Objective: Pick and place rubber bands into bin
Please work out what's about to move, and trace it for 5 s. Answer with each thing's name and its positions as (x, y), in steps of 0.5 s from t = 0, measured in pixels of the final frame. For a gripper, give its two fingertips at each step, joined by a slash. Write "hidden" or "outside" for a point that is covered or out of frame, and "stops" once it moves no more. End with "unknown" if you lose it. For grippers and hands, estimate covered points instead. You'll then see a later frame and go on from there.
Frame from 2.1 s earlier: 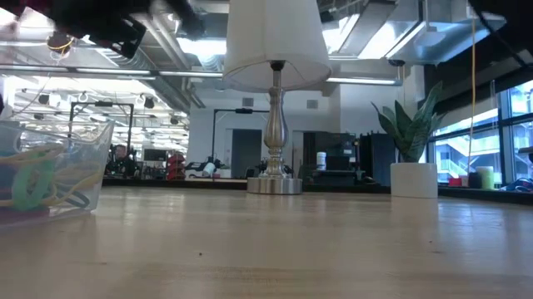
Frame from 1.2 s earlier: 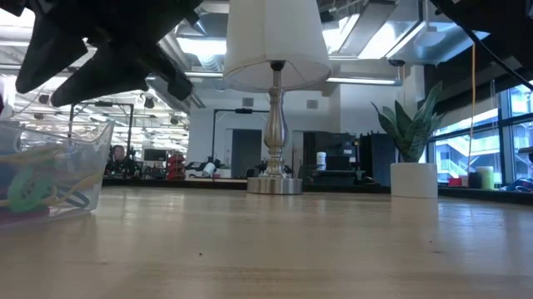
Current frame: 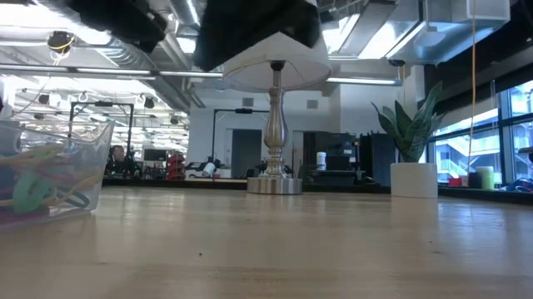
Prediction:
wide dark band: hidden hidden hidden hidden hidden hidden hidden (454, 162) (336, 103) (161, 61) (17, 106)
robot's left gripper: (161, 39)/(161, 38) (177, 32)/(177, 32) (159, 46)/(159, 46) (136, 48)/(136, 48) (132, 64)/(132, 64) stops
robot's right gripper: (197, 68)/(197, 69) (463, 35)/(462, 36) outside outside outside outside outside outside (275, 143)/(275, 144) (127, 40)/(127, 40) (6, 86)/(18, 92)

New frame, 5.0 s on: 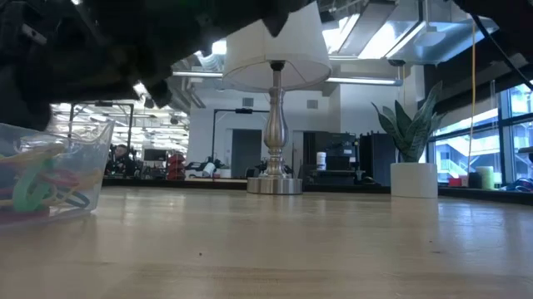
wide dark band: (17, 106) (27, 140) (33, 156) stops
robot's right gripper: (6, 86)/(18, 92) (52, 71)/(75, 86) (144, 69)/(147, 78) (204, 104)/(205, 104) (310, 127)/(310, 127) (396, 113)/(396, 113) (425, 73)/(425, 74) (436, 57)/(436, 57) (431, 72)/(431, 72) stops

